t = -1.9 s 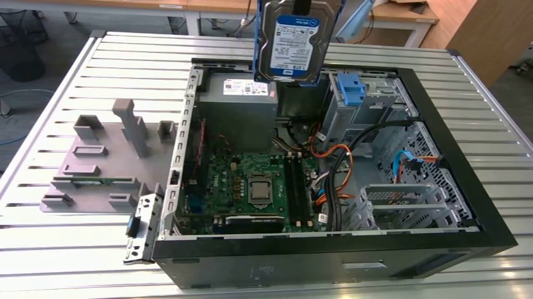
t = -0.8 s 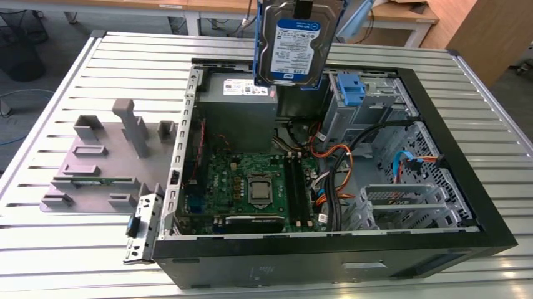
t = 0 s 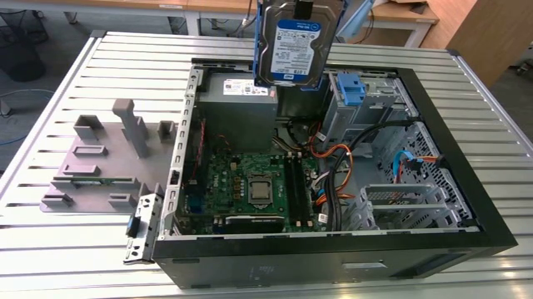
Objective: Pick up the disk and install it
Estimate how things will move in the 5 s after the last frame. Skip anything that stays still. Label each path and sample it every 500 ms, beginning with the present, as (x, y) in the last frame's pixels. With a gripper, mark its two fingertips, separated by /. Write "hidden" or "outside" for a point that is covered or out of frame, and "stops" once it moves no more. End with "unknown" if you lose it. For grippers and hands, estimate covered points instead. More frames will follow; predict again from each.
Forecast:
gripper: (300, 7)/(302, 17) (300, 8)/(302, 18) (300, 8)/(302, 18) (300, 8)/(302, 18) (301, 9)/(302, 19) (301, 11)/(303, 21) (302, 13)/(303, 23) (302, 14)/(303, 25) stops

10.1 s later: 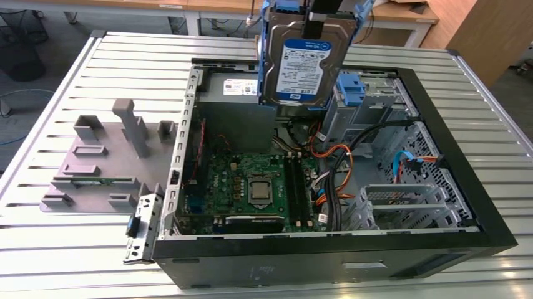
hard disk in blue caddy: (306, 59) (309, 60) (313, 60) (316, 61) (316, 61) (316, 62) (316, 62) (318, 65) stops
gripper: (309, 25)/(311, 36) (312, 25)/(315, 36) (318, 25)/(320, 37) (320, 25)/(323, 37) (320, 25)/(323, 37) (321, 26)/(323, 37) (321, 27)/(323, 39) (322, 29)/(324, 41) stops

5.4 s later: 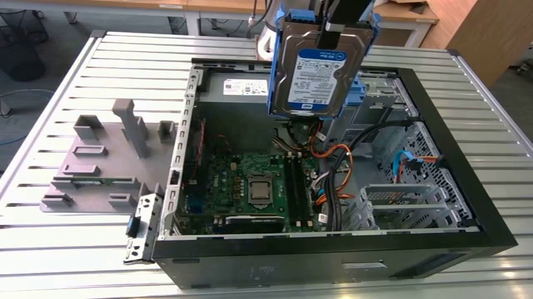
hard disk in blue caddy: (319, 69) (320, 71) (320, 74) (321, 78) (323, 82) (323, 84) stops
gripper: (323, 34)/(326, 46) (324, 36)/(327, 48) (325, 38)/(327, 51) (326, 41)/(329, 55) (327, 46)/(330, 60) (327, 47)/(330, 61) stops

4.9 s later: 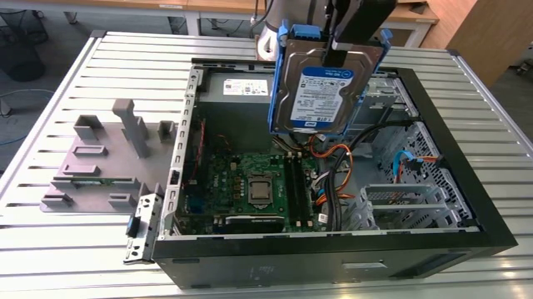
hard disk in blue caddy: (325, 86) (325, 88) (326, 89) (326, 91) (327, 92) (327, 93) (327, 94) (327, 96) (328, 98) (329, 101) (330, 103)
gripper: (328, 50)/(332, 64) (329, 51)/(332, 65) (329, 52)/(332, 66) (330, 53)/(333, 68) (330, 54)/(333, 69) (330, 56)/(334, 70) (331, 57)/(334, 72) (331, 58)/(335, 73) (332, 60)/(335, 75) (332, 62)/(336, 77) (333, 65)/(337, 80)

